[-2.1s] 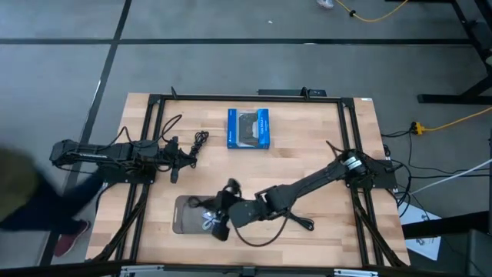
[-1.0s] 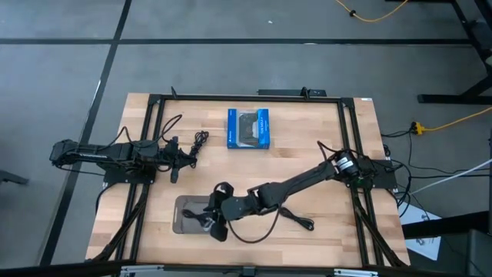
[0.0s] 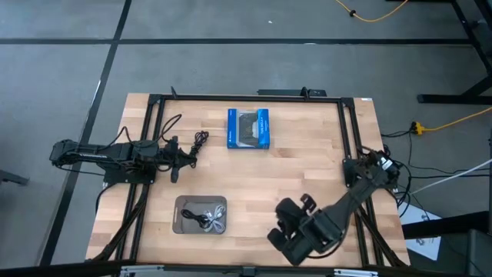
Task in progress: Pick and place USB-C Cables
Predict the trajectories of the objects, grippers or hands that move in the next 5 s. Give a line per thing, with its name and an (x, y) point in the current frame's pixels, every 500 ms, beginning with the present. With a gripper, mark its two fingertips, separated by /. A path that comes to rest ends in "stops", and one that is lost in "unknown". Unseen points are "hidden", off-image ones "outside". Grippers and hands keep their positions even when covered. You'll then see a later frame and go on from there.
robot's right gripper: (277, 216)/(280, 213) (277, 219)/(279, 216) (283, 215)/(286, 213) (299, 214)/(302, 212) (315, 211)/(318, 210) (298, 213)/(301, 211) (294, 221)/(296, 219) (300, 225)/(302, 222) (293, 217)/(295, 215) (289, 209)/(289, 209) (276, 211)/(277, 210)

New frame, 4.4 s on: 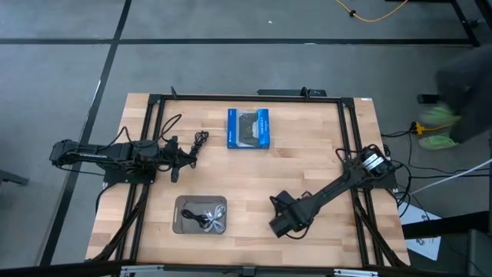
black bundled cable: hidden hidden hidden (290, 211) hidden (232, 192) (219, 198) (202, 205) (202, 209) stops
robot's left gripper: (197, 159)/(197, 160) (197, 159)/(197, 160) (197, 159)/(197, 160) (197, 159)/(197, 160) (197, 159)/(197, 160) (197, 159)/(197, 160) (197, 159)/(197, 160) (197, 159)/(197, 160) (197, 159)/(197, 160) (197, 158)/(197, 158) (198, 148)/(198, 148)
robot's right gripper: (291, 212)/(291, 212) (278, 210)/(279, 209) (278, 204)/(281, 201) (277, 209)/(284, 202) (281, 209)/(282, 207) (238, 191)/(239, 189) (197, 197)/(197, 195) (194, 208)/(195, 203) (195, 212)/(197, 204) (204, 185)/(207, 178) (251, 175)/(255, 168)

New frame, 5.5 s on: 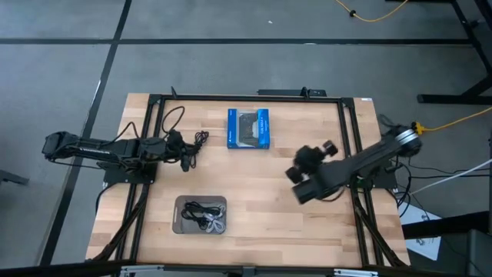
black bundled cable: (198, 148) (198, 148) (198, 148) (198, 148) (198, 148) (198, 148) (198, 148) (198, 148) (199, 145) (201, 141) (210, 154)
robot's left gripper: (201, 148)/(201, 148) (201, 145)/(201, 145) (200, 141)/(201, 141) (201, 142)/(201, 143) (200, 140)/(200, 140) (199, 141)/(199, 141) (196, 144)/(197, 144) (195, 146)/(199, 149) (192, 153)/(198, 158) (193, 152)/(195, 154) (207, 159)/(208, 161)
robot's right gripper: (298, 153)/(303, 149) (295, 167)/(297, 163) (300, 165)/(300, 164) (304, 163)/(304, 163) (303, 168)/(303, 168) (303, 168)/(303, 167) (303, 168)/(303, 167) (303, 168)/(303, 168) (304, 173)/(304, 172) stops

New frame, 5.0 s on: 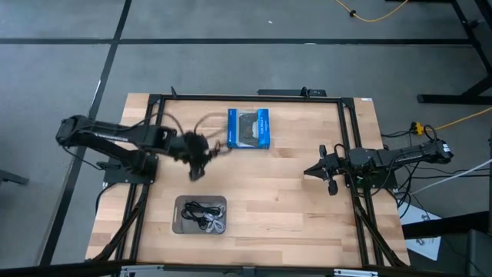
black bundled cable: (210, 154) (204, 198) (201, 215) stops
robot's left gripper: (207, 159)/(208, 161) (200, 205)/(199, 208) (198, 211)/(197, 218) (193, 216)/(192, 223) (198, 211)/(196, 217) (207, 159)/(206, 165) (205, 147)/(205, 152) (202, 157)/(202, 163) stops
robot's right gripper: (304, 173)/(304, 172) (304, 173)/(304, 173) (304, 174)/(304, 173) (304, 174)/(304, 173) (305, 173)/(305, 172) (305, 172)/(305, 171) (306, 169)/(305, 168) (305, 170)/(305, 169) (305, 165)/(305, 164) (308, 163)/(308, 163) (309, 163)/(309, 163)

